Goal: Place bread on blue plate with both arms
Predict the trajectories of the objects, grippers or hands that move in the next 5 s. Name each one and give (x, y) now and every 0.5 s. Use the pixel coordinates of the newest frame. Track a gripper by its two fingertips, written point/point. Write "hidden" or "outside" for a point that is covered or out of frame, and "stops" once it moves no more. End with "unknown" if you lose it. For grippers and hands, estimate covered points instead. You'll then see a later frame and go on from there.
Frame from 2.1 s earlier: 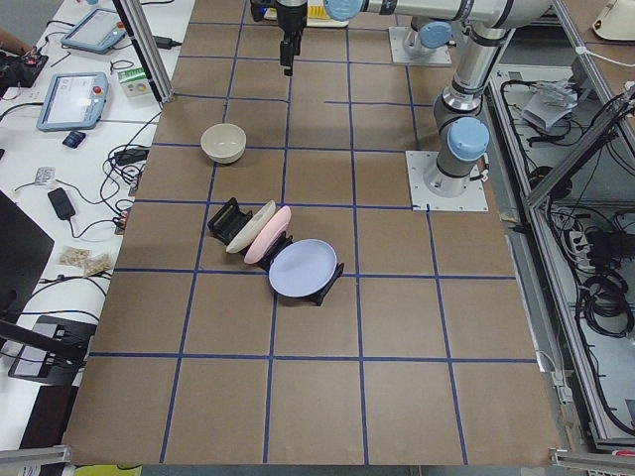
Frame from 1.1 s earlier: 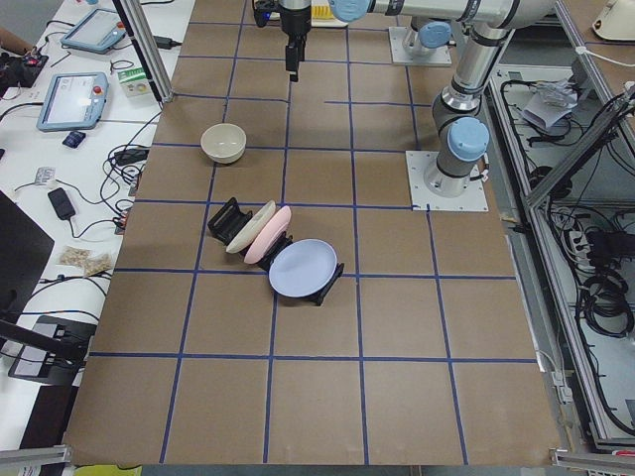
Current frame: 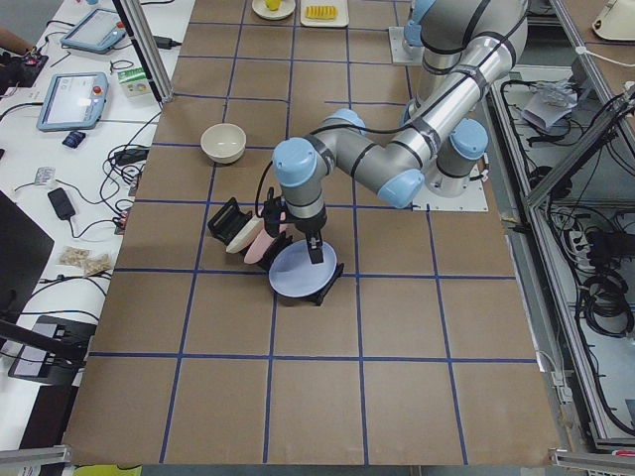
blue plate: (303, 268) (303, 268) (303, 268) (304, 267) (308, 263) (317, 242) (327, 222) (334, 199) (312, 146) (298, 108) (297, 96)
left gripper: (319, 263)/(315, 252) (322, 277)/(317, 267) (326, 291)/(319, 281) (324, 293)/(319, 286) (322, 288)/(320, 284) (329, 267)/(327, 263) (335, 245)/(333, 241) (339, 221)/(338, 217) (312, 166)/(311, 163) (295, 126)/(294, 122) (292, 110)/(292, 106)

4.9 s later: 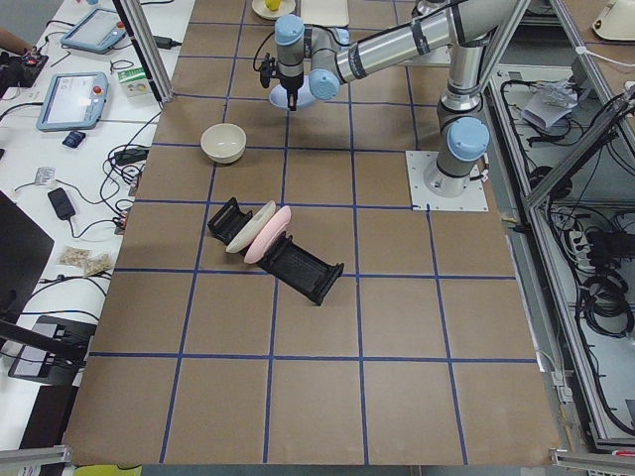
yellow ridged bread: hidden (305, 0) (303, 15) (300, 39) (301, 68) (303, 90) (305, 93) stops
left gripper: (293, 111)/(293, 107) (292, 108)/(292, 104) (290, 99)/(290, 94) (286, 86)/(286, 79) (294, 80)/(294, 73) (300, 76)/(300, 69) stops
right gripper: outside outside outside (297, 44)/(297, 37) (299, 71)/(299, 65) (301, 93)/(301, 86) (302, 97)/(302, 89) (302, 101)/(302, 93) (300, 85)/(300, 76) (297, 65)/(297, 57) (296, 64)/(296, 57)

